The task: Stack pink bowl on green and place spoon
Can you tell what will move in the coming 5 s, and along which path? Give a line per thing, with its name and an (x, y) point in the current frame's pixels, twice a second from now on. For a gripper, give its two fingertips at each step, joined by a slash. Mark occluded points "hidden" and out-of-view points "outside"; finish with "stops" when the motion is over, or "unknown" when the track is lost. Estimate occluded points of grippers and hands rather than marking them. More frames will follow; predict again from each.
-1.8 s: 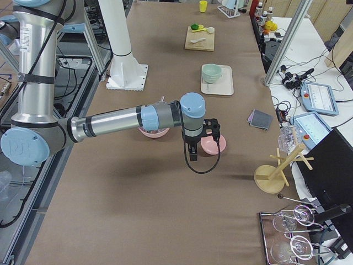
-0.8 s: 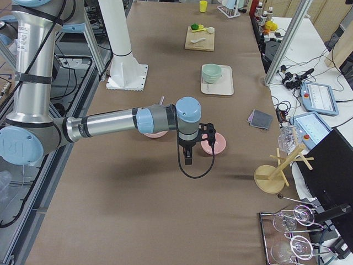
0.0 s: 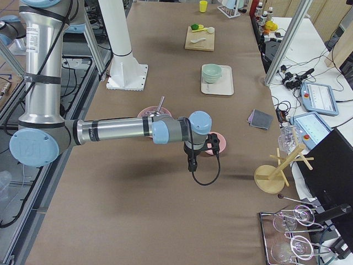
small pink bowl: (213, 144) (213, 144) (214, 143) (215, 132) (216, 122) (216, 109) (214, 90) (212, 71) (212, 67) (212, 69) hidden
robot's left gripper: outside outside outside/(196, 1) outside/(196, 3) (195, 1)/(195, 5) (195, 9)/(196, 14) (195, 13)/(196, 18) (196, 14)/(196, 19) (198, 21)/(200, 26) (198, 33)/(201, 38) (199, 38)/(201, 41)
robot's right gripper: (189, 152)/(192, 169) (205, 150)/(208, 166) (213, 146)/(216, 160) (213, 150)/(214, 158) (216, 142)/(216, 143) (215, 101)/(215, 102) (207, 76)/(207, 76) (207, 72)/(207, 73) (207, 73)/(207, 73) (207, 71)/(206, 76) (208, 68)/(204, 79)

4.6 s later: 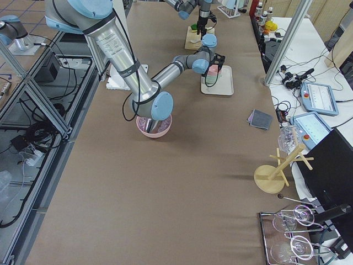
white spoon: (197, 40) (201, 43) (205, 45) (209, 49) (214, 58) (218, 66) stops
robot's left gripper: (198, 34)/(201, 39) (199, 38)/(201, 41) (203, 41)/(203, 41) (211, 48)/(212, 49) (217, 60)/(218, 61) (214, 60)/(219, 62) (203, 44)/(207, 46) (202, 21)/(202, 24) (199, 4)/(197, 8) (199, 0)/(196, 5) outside/(200, 3)
robot's right gripper: (208, 70)/(206, 76) (207, 67)/(204, 79) (207, 68)/(204, 80) (211, 80)/(207, 92) (210, 91)/(207, 104) (211, 93)/(207, 106) (213, 103)/(210, 117) (213, 134)/(213, 151) (208, 163)/(213, 181) (200, 166)/(204, 184) (200, 164)/(203, 183)

